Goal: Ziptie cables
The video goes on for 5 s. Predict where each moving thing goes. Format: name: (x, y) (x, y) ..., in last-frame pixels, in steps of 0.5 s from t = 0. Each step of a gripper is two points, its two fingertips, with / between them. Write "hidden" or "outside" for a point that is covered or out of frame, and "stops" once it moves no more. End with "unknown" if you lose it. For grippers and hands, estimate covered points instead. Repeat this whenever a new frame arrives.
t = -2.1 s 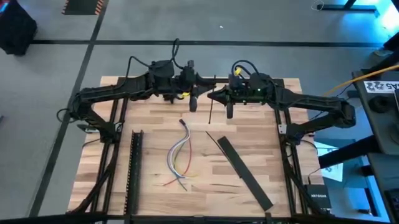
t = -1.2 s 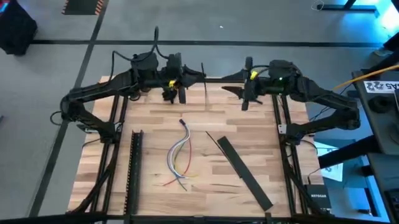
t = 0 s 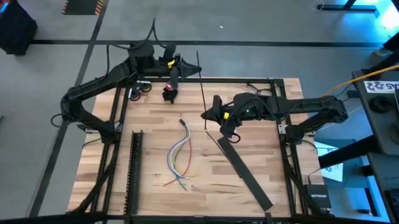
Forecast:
left gripper: (202, 70)/(202, 68) (202, 72)/(202, 70) (201, 78)/(201, 76) (201, 78)/(201, 76) (202, 77)/(202, 75) (203, 78)/(203, 76) (203, 78)/(203, 77) (204, 77)/(204, 75) (205, 81)/(205, 79) (206, 86)/(206, 85) (204, 87)/(200, 82)
right gripper: (201, 116)/(201, 114) (197, 112)/(197, 110) (200, 102)/(200, 100) (202, 96)/(202, 94) (202, 94)/(202, 92) (202, 93)/(202, 92) (201, 94)/(201, 92) (201, 95)/(201, 94) (202, 95)/(202, 94) (203, 93)/(203, 91) (203, 91)/(203, 89)

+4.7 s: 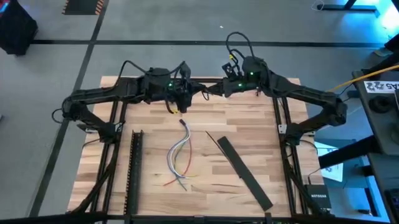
black zip tie: (205, 91) (207, 88) (207, 87) (208, 86) (208, 86) (203, 90) (194, 98) (186, 105) (173, 115) (161, 118) (165, 121)
left gripper: (206, 88)/(206, 86) (203, 86)/(197, 80) (200, 83)/(201, 73) (204, 82)/(207, 73) (209, 81)/(210, 78) (206, 84)/(206, 82) (197, 90)/(197, 88) (189, 95)/(189, 93) (180, 104)/(180, 102) (170, 107)/(170, 105) (170, 107)/(170, 105)
right gripper: (204, 91)/(204, 90) (202, 90)/(202, 88) (202, 89)/(202, 87) (203, 89)/(203, 87) (203, 89)/(203, 87) (207, 92)/(208, 89) (214, 98)/(215, 93) (220, 104)/(222, 97) (204, 116)/(206, 109) (186, 127)/(189, 120) (183, 131)/(185, 126)

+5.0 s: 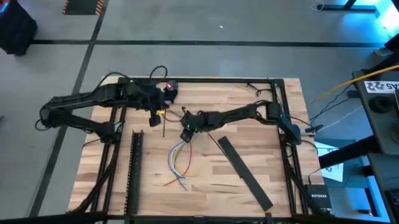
black zip tie: (165, 121) (171, 115) (178, 108) (184, 103) (186, 103) (189, 106) (191, 112) (191, 118) stops
multicolored wire bundle: (180, 156) (189, 151) (198, 145) (205, 141) (204, 141) (201, 142) (199, 142) (196, 142) stops
left gripper: (170, 107)/(170, 105) (173, 102)/(173, 100) (177, 97)/(177, 95) (180, 92)/(180, 91) (182, 92)/(182, 90) (186, 94)/(186, 92) (191, 101)/(191, 99) (190, 110)/(190, 109) (190, 113)/(190, 111) (187, 114)/(187, 112) (181, 116)/(180, 110)
right gripper: (183, 131)/(185, 126) (190, 126)/(192, 122) (198, 121)/(199, 118) (204, 117)/(205, 114) (202, 117)/(203, 115) (197, 118)/(198, 115) (193, 119)/(194, 117) (189, 122)/(190, 119) (185, 120)/(187, 115) (182, 117)/(184, 113) (182, 115)/(183, 113)

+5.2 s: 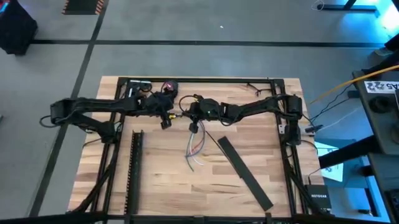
black zip tie: (188, 119) (188, 119) (190, 119) (191, 119) (191, 119) (193, 117) (195, 114) (198, 113) (199, 112) (203, 111) (200, 113)
left gripper: (178, 116)/(177, 109) (178, 120)/(178, 112) (181, 120)/(180, 111) (184, 119)/(182, 111) (187, 123)/(187, 116) (190, 125)/(190, 120) (191, 125)/(191, 122) (191, 126)/(191, 123) (193, 114)/(191, 108) (191, 116)/(190, 110) (189, 121)/(189, 116)
right gripper: (182, 114)/(183, 113) (183, 115)/(183, 113) (186, 115)/(186, 114) (189, 116)/(190, 114) (190, 116)/(191, 114) (192, 113)/(193, 111) (195, 109)/(196, 107) (200, 103)/(201, 101) (199, 103)/(199, 101) (203, 105)/(208, 95) (207, 119)/(211, 107)

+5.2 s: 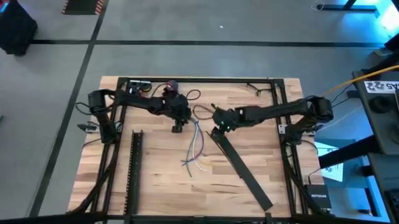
black zip tie: (199, 113) (185, 112) (175, 114) stops
black zip tie: (224, 154) (224, 154) (224, 154) (224, 154) (224, 154) (224, 154) (224, 158) (213, 135) (209, 128) stops
multicolored wire bundle: (195, 144) (189, 144) (183, 145) stops
flat black duct cover: (245, 173) (245, 173) (245, 173) (248, 164) (252, 153) stops
left gripper: (188, 123)/(189, 119) (181, 124)/(182, 121) (173, 125)/(175, 123) (172, 125)/(175, 121) (171, 124)/(175, 119) (171, 123)/(175, 118) (172, 119)/(176, 113) (183, 113)/(185, 105) (199, 122)/(200, 114) (209, 130)/(212, 124) (209, 128)/(210, 125)
right gripper: (209, 125)/(212, 113) (214, 140)/(217, 130) (220, 144)/(222, 136) (224, 152)/(226, 146) (225, 160)/(227, 153) (231, 171)/(236, 165) (233, 168)/(234, 166) (232, 151)/(233, 150) (228, 142)/(229, 140) (226, 139)/(227, 137) (228, 134)/(230, 128)

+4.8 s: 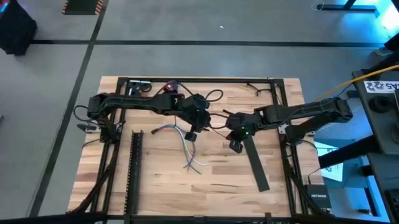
black zip tie: (211, 128) (211, 124) (213, 101) (216, 88) (218, 85) (219, 85) (220, 83) (218, 94) (216, 109) (219, 114) (222, 121)
left gripper: (209, 131)/(212, 127) (208, 124)/(208, 122) (212, 103)/(212, 101) (218, 91)/(218, 89) (222, 89)/(222, 86) (223, 88)/(223, 86) (213, 91)/(214, 86) (201, 97)/(205, 89) (207, 110)/(213, 105) (213, 118)/(219, 115) (216, 121)/(222, 118)
right gripper: (226, 139)/(227, 137) (231, 126)/(234, 114) (240, 111)/(244, 102) (237, 96)/(242, 89) (238, 86)/(242, 81) (243, 82)/(245, 78) (242, 78)/(242, 75) (233, 79)/(233, 77) (227, 86)/(228, 85) (225, 90)/(225, 88) (224, 91)/(224, 90)

